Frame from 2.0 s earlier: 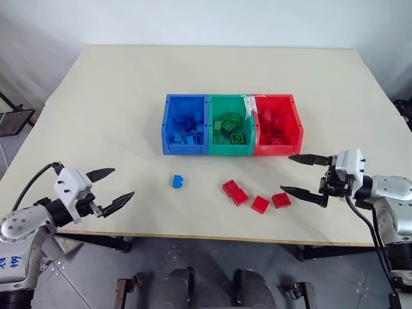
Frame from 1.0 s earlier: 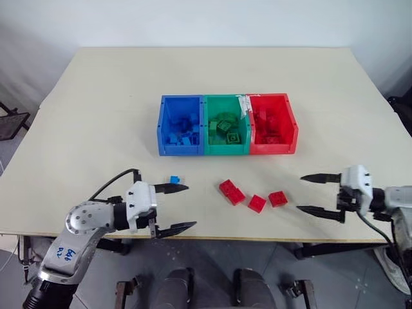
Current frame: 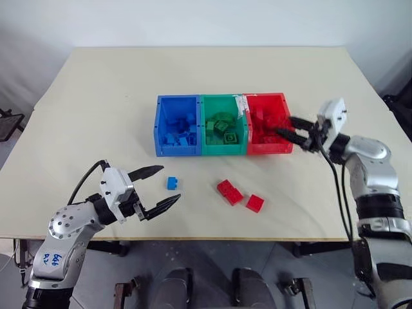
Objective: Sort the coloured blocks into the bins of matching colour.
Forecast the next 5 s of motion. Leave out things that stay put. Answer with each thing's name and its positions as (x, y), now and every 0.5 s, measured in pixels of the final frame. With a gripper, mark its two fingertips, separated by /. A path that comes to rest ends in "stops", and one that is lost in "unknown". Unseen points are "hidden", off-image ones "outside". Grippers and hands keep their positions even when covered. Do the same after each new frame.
red block: (281, 124) (278, 129) (277, 130) (273, 130) (274, 130) (272, 130) (277, 130) (269, 128) (277, 130) (277, 130) (272, 129)
red block: (255, 203) (259, 205) (259, 205) (256, 204) (261, 186) (271, 125) (272, 136) (263, 135) (272, 136) (272, 136) (267, 135)
red block: (234, 197) (237, 198) (238, 197) (235, 197) (236, 198) (234, 198) (238, 198) (232, 198) (238, 198) (239, 199) (255, 159)
left gripper: (164, 167)/(181, 194) (168, 169)/(183, 198) (178, 181)/(187, 212) (167, 188)/(176, 220) (162, 188)/(174, 219) (163, 178)/(178, 207) (163, 171)/(179, 200) (176, 169)/(188, 200) (154, 182)/(169, 211) (157, 181)/(171, 211) (168, 174)/(183, 203)
right gripper: (287, 117)/(274, 130) (299, 118)/(282, 136) (306, 165)/(294, 189) (270, 184)/(266, 209) (255, 178)/(250, 192) (281, 119)/(264, 131) (297, 131)/(278, 154) (304, 158)/(295, 185) (236, 183)/(229, 210) (237, 188)/(230, 207) (259, 153)/(245, 165)

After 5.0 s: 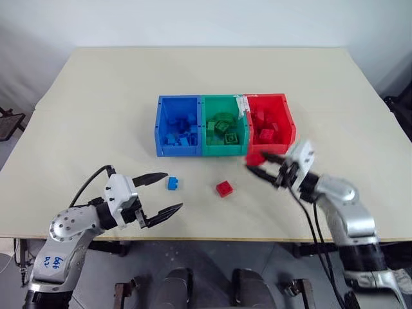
red block: (255, 159) (274, 129) (276, 130) (274, 130) (277, 130) (274, 129) (271, 129) (274, 129) (276, 130) (279, 131) (281, 131)
red block: (224, 189) (222, 189) (224, 189) (222, 189) (232, 180) (247, 156) (268, 109) (265, 124) (267, 124) (270, 125) (272, 126)
blue block: (173, 183) (170, 185) (172, 184) (170, 185) (173, 184) (171, 185) (168, 185) (169, 185) (171, 185) (174, 184) (178, 175)
left gripper: (168, 174)/(183, 203) (173, 165)/(189, 194) (169, 167)/(184, 196) (148, 176)/(164, 204) (138, 184)/(156, 210) (149, 176)/(167, 203) (176, 155)/(194, 182) (134, 172)/(154, 196) (140, 178)/(159, 197) (169, 175)/(184, 189) (174, 175)/(182, 181)
right gripper: (259, 153)/(245, 165) (280, 103)/(259, 117) (305, 147)/(292, 171) (259, 166)/(257, 195) (226, 167)/(224, 191) (249, 149)/(238, 162) (273, 98)/(257, 108) (278, 144)/(268, 171) (280, 172)/(277, 202) (283, 183)/(279, 214) (281, 180)/(275, 209)

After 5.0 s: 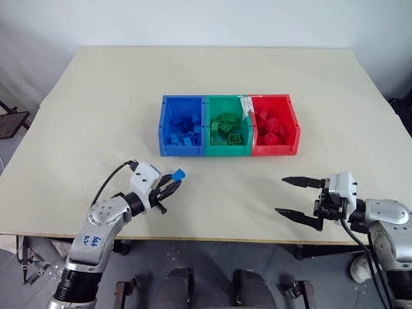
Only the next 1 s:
blue block: (178, 175) (182, 110) (178, 126)
left gripper: (174, 175)/(182, 181) (177, 108)/(188, 115) (142, 152)/(162, 174)
right gripper: (281, 180)/(275, 209) (299, 145)/(279, 168) (291, 148)/(275, 173)

